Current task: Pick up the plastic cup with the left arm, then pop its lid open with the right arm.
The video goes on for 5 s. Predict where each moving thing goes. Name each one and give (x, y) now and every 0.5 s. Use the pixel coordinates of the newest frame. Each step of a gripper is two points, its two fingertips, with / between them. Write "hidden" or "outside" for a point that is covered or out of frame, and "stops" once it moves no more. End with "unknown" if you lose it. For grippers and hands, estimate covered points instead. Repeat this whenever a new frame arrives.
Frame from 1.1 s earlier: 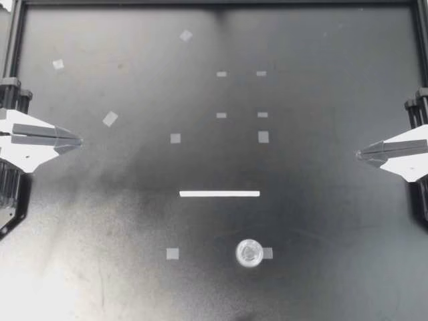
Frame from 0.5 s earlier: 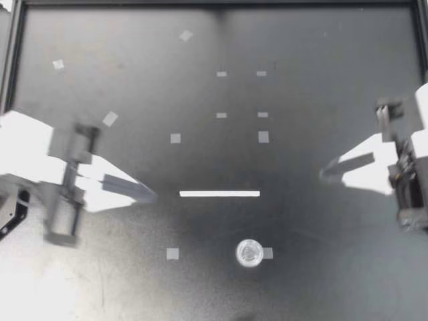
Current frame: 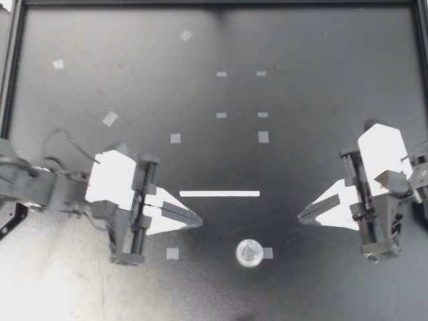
clear plastic cup: (249, 253) (249, 253) (249, 253) (249, 253) (248, 254) (246, 259) (244, 253) (241, 239) (235, 220) (227, 193) (226, 197)
clear round plastic lid: (249, 253) (249, 253) (249, 253) (249, 253) (251, 254) (253, 259) (252, 254) (249, 240) (242, 220) (228, 193) (227, 196)
robot's left gripper: (192, 219)/(192, 222) (207, 222)/(203, 251) (217, 232)/(214, 260) (227, 241)/(224, 269) (232, 240)/(228, 273) (234, 240)/(231, 274) (241, 242)/(238, 275) (238, 250)/(237, 265) (215, 196)/(214, 213) (216, 186)/(215, 204) (216, 189)/(215, 206)
robot's right gripper: (308, 212)/(308, 212) (284, 234)/(284, 234) (261, 240)/(261, 240) (262, 248)/(262, 248) (264, 252)/(264, 252) (263, 253)/(263, 252) (262, 252)/(262, 252) (265, 252)/(265, 252) (301, 233)/(297, 215) (273, 204)/(261, 191) (260, 210)/(246, 196)

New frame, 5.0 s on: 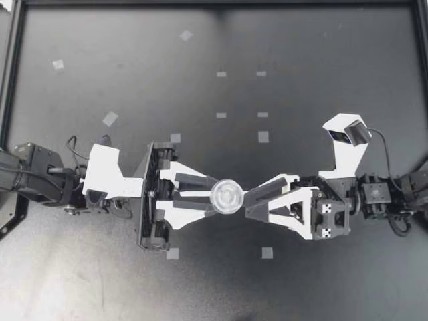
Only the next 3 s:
clear round plastic lid: (227, 196) (340, 123) (362, 70) (366, 59) stops
robot's right gripper: (260, 210)/(246, 196) (308, 199)/(275, 172) (296, 225)/(282, 174) (290, 227)/(277, 178) stops

